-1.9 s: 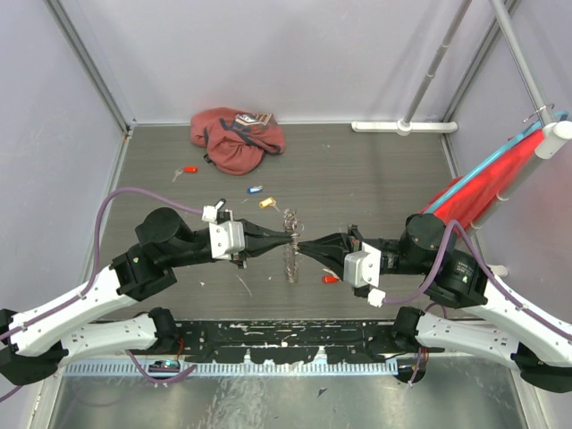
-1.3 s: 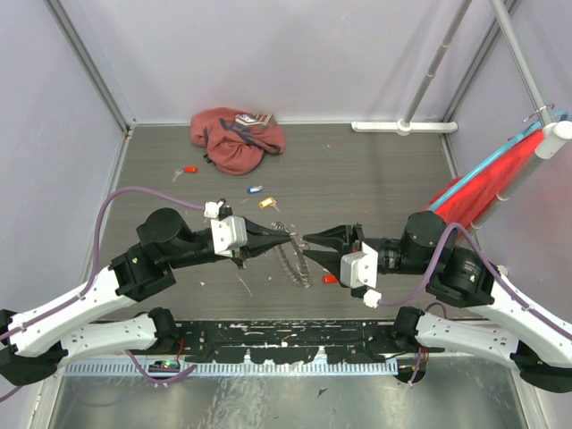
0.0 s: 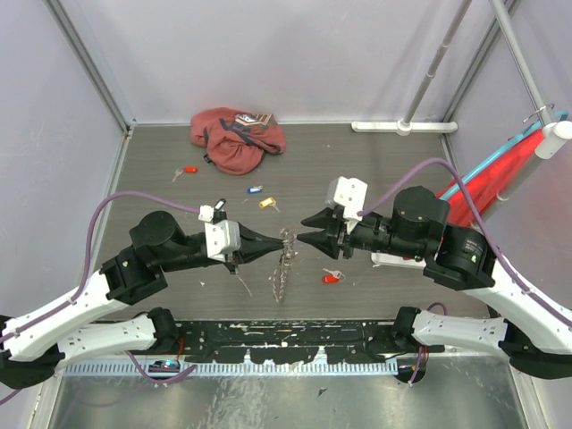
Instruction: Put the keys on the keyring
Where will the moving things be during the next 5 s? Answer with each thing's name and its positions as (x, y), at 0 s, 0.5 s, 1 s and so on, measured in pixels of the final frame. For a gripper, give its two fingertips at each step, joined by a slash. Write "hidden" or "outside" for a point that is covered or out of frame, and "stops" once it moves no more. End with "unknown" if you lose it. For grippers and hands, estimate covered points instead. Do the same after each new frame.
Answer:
large metal keyring with small rings: (284, 264) (286, 264) (288, 265) (290, 265) (293, 266) (295, 266) (297, 267) stops
robot's left gripper: (284, 243)/(284, 243) (284, 248)/(284, 248) (284, 249)/(284, 249) (284, 248)/(284, 248) (283, 239)/(284, 246) (292, 238)/(294, 249) (295, 244)/(296, 251) (297, 249)/(297, 249) (294, 246)/(294, 246) stops
robot's right gripper: (299, 235)/(302, 222) (294, 245)/(297, 229) (289, 248)/(290, 238) (287, 247)/(287, 247) (292, 246)/(292, 246) (300, 250)/(300, 250) (300, 250)/(300, 250) (298, 250)/(298, 250) (304, 247)/(306, 232) (304, 235)/(305, 230) (294, 246)/(295, 234)

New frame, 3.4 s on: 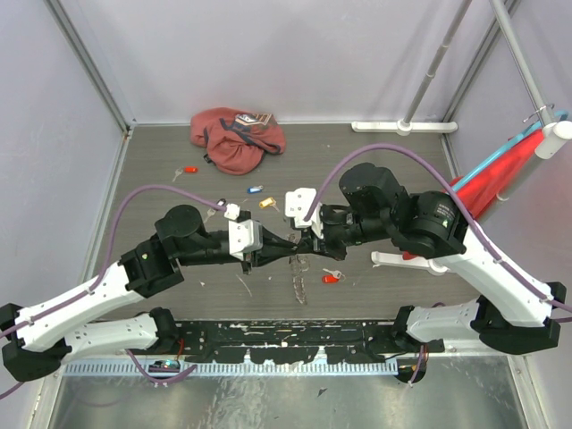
robot's right gripper: (298, 250)/(298, 250) (301, 249)/(302, 235) (307, 237)/(308, 227) (294, 246)/(295, 235) (296, 246)/(297, 233) (299, 248)/(300, 235) (298, 248)/(299, 235) (294, 247)/(295, 237) (295, 243)/(295, 243) (303, 242)/(303, 242) (310, 247)/(310, 247)

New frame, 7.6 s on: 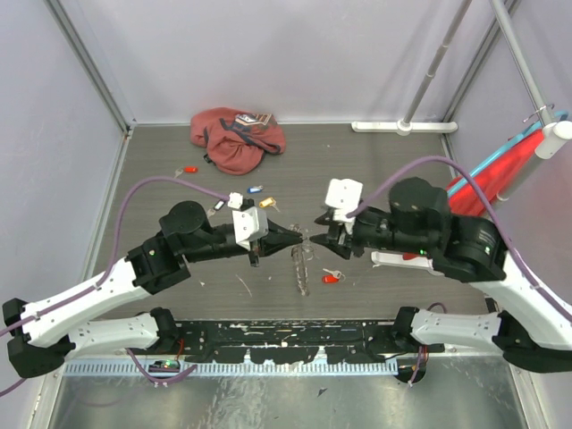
large metal keyring with small rings: (301, 257) (294, 252) (286, 252) stops
light blue clothes hanger: (490, 162) (490, 162) (492, 162) (498, 173) (494, 176) (490, 174) (492, 175) (495, 175) (495, 175) (490, 174) (488, 173)
robot's left gripper: (302, 237)/(302, 237) (293, 230)/(293, 230) (286, 233)/(286, 233) (286, 238)/(286, 238) (287, 239)/(287, 239) (288, 239)/(288, 239) (290, 239)/(290, 239) (290, 239)/(290, 239) (287, 238)/(287, 238) stops
robot's right gripper: (311, 236)/(316, 221) (325, 213)/(339, 206) (336, 274)/(352, 274) (333, 275)/(352, 280) (333, 274)/(349, 278) (329, 276)/(340, 279) (332, 279)/(340, 280) (335, 279)/(346, 281) (330, 276)/(343, 276) stops

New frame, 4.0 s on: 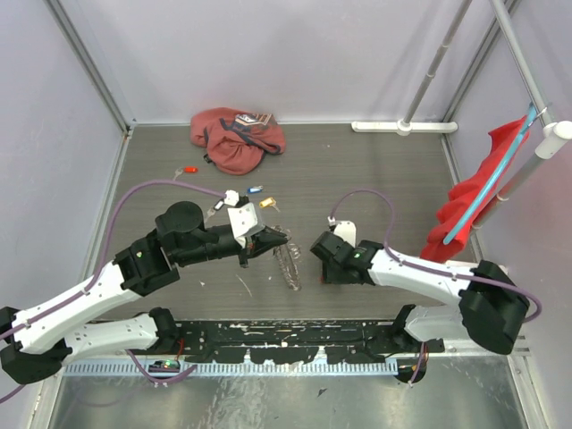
key with red tag: (329, 277) (328, 278) (328, 278) (330, 278) (332, 279) (333, 280) (333, 280) (334, 281) (333, 276) (320, 256) (310, 256)
light blue clothes hanger: (495, 175) (490, 174) (488, 173) (487, 166) stops
robot's right gripper: (330, 277)/(343, 277) (333, 279)/(345, 279) (333, 279)/(340, 278) (337, 279)/(341, 278) (342, 279)/(348, 279) (341, 279)/(347, 279) (341, 280)/(346, 279) (343, 280)/(345, 280) (344, 274)/(344, 274) (323, 252)/(323, 252) (315, 246)/(315, 246)

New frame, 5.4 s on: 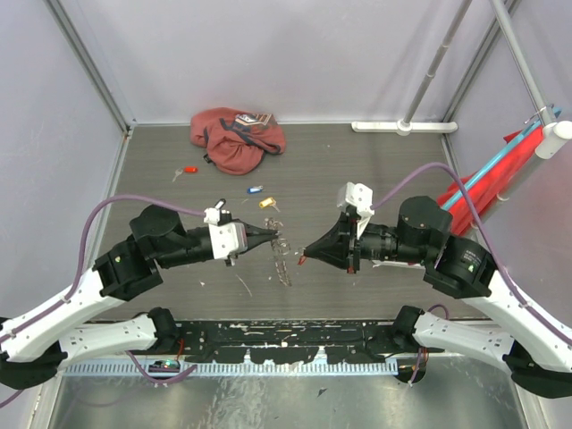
large metal keyring with small rings: (279, 250) (281, 256) (285, 262) stops
robot's left gripper: (278, 234)/(278, 234) (280, 239)/(280, 239) (285, 245)/(285, 245) stops

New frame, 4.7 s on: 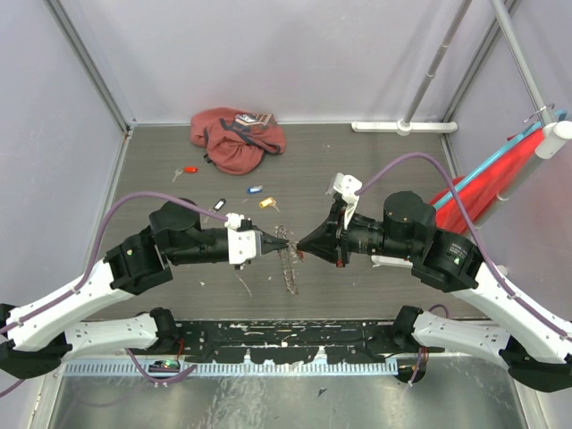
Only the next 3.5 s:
key with red tag: (299, 252) (300, 249) (305, 247) (318, 243) (315, 245) (312, 246) (308, 252) (299, 257)
robot's left gripper: (289, 244)/(289, 244) (289, 244)/(289, 244) (288, 247)/(288, 247) (292, 250)/(292, 250) (288, 245)/(288, 245) (292, 259)/(292, 259) stops
robot's right gripper: (299, 243)/(299, 243) (302, 241)/(302, 241) (306, 239)/(306, 239) (318, 234)/(318, 234) (317, 234)/(317, 234) (312, 237)/(312, 237) (308, 244)/(308, 244) (301, 251)/(301, 251)

